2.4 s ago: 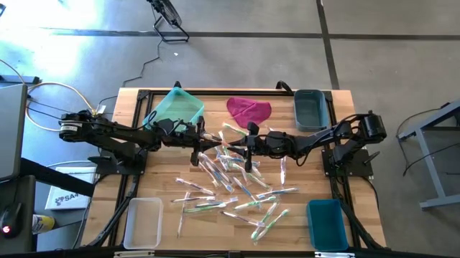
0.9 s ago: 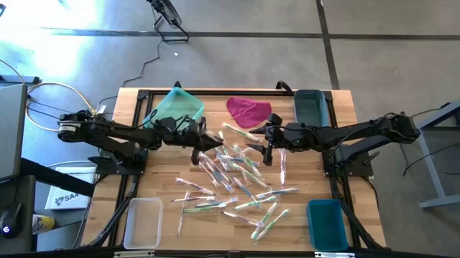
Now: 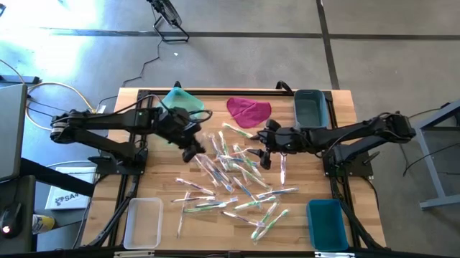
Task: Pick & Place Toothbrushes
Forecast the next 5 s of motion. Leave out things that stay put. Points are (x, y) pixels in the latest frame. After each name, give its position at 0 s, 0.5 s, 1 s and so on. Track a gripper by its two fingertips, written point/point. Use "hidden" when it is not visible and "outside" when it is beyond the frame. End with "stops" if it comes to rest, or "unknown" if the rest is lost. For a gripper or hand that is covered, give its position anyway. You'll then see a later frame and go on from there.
wrapped white toothbrush: (203, 149) (168, 182) (144, 206) (142, 217) hidden hidden hidden (144, 221) stops
robot's left gripper: (204, 152)/(205, 153) (171, 172)/(172, 173) (152, 190)/(153, 191) (146, 212)/(148, 213) (140, 219)/(142, 220) (139, 218)/(143, 221) (139, 207)/(145, 212) (164, 190)/(165, 193) (184, 172)/(184, 172) (204, 155)/(204, 155) (209, 148)/(209, 148)

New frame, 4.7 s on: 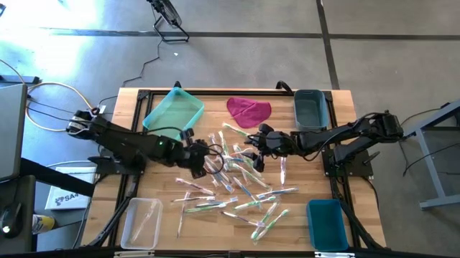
robot's left gripper: (207, 149)/(207, 150) (211, 150)/(211, 150) (214, 143)/(214, 143) (211, 144)/(211, 145) (207, 142)/(207, 142) (198, 144)/(198, 144) stops
robot's right gripper: (242, 153)/(245, 143) (242, 153)/(245, 143) (242, 152)/(246, 142) (243, 148)/(248, 139) (244, 147)/(249, 139) (244, 147)/(248, 139) (243, 147)/(247, 138) (242, 143)/(247, 134) (242, 140)/(247, 131) (242, 140)/(247, 131) (241, 147)/(244, 138)

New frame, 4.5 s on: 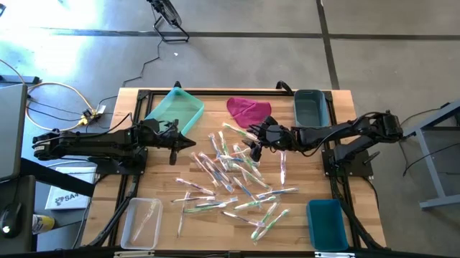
wrapped green toothbrush: (247, 161) (247, 161) (247, 161) (247, 161) (247, 161) (248, 160) (248, 158) (245, 150) (240, 141) (237, 136) (236, 135)
robot's left gripper: (196, 144)/(196, 144) (196, 144)/(196, 144) (196, 144)/(196, 144) (196, 144)/(196, 144) (196, 144)/(196, 144) (196, 144)/(196, 144) (196, 144)/(196, 144) (196, 143)/(196, 143) (196, 143)/(196, 143) (203, 136)/(203, 143) (210, 132)/(210, 140)
robot's right gripper: (242, 140)/(247, 131) (241, 147)/(244, 138) (242, 148)/(247, 139) (236, 152)/(241, 144) (237, 153)/(241, 145) (238, 150)/(240, 148) (238, 151)/(238, 151) (233, 142)/(233, 142) (229, 135)/(229, 135) (229, 130)/(229, 130) (229, 129)/(229, 129)

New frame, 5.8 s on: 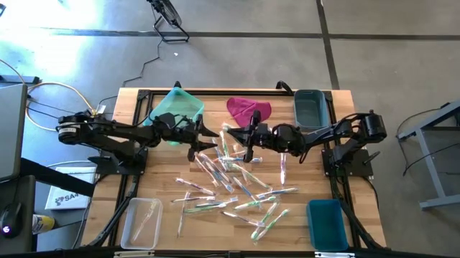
robot's left gripper: (219, 137)/(218, 145) (219, 137)/(218, 145) (219, 137)/(218, 145) (224, 137)/(222, 145) (236, 138)/(233, 146) (237, 135)/(235, 143) (238, 135)/(237, 144) (238, 137)/(237, 142) (238, 139)/(237, 141) (238, 140)/(237, 142) (232, 134)/(232, 136)
robot's right gripper: (229, 131)/(229, 131) (229, 131)/(229, 131) (229, 130)/(229, 130) (229, 129)/(229, 129) (229, 130)/(229, 130) (229, 131)/(229, 131) (229, 131)/(229, 131) (229, 131)/(229, 131) (229, 132)/(229, 132) (228, 135)/(229, 128) (235, 138)/(238, 127)

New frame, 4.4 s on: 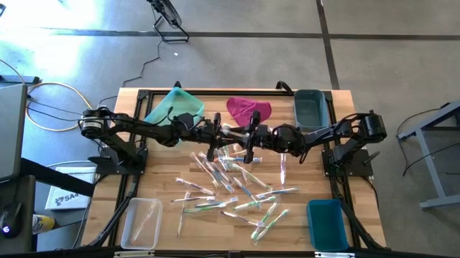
wrapped green toothbrush: (236, 134) (235, 133) (210, 119) (184, 112) (169, 114) (167, 119) (173, 120) stops
robot's left gripper: (238, 140)/(237, 141) (235, 137)/(234, 139) (215, 122)/(215, 123) (184, 101)/(185, 102) (174, 105)/(176, 106) (166, 110)/(167, 111) (166, 113)/(167, 113) (167, 110)/(172, 113) (183, 109)/(185, 111) (195, 117)/(195, 117) (209, 130)/(209, 130)
robot's right gripper: (228, 134)/(229, 129) (232, 138)/(234, 127) (240, 140)/(241, 131) (240, 141)/(242, 132) (240, 141)/(242, 133) (240, 141)/(242, 134) stops

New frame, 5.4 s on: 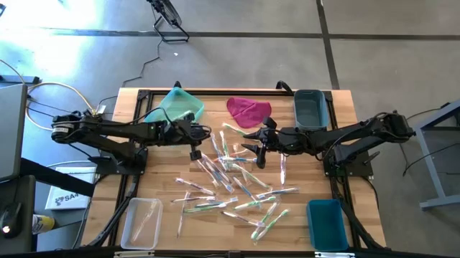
robot's left gripper: (210, 136)/(210, 136) (210, 136)/(210, 136) (209, 137)/(209, 137) (199, 144)/(199, 144) (185, 147)/(185, 147) stops
robot's right gripper: (242, 144)/(244, 137) (242, 144)/(244, 137) (242, 144)/(244, 137) (242, 144)/(244, 137) (242, 144)/(244, 137) (242, 144)/(244, 137) (241, 143)/(242, 137) (243, 147)/(244, 142) (244, 156)/(244, 152) (250, 156)/(251, 152) (250, 160)/(251, 155)

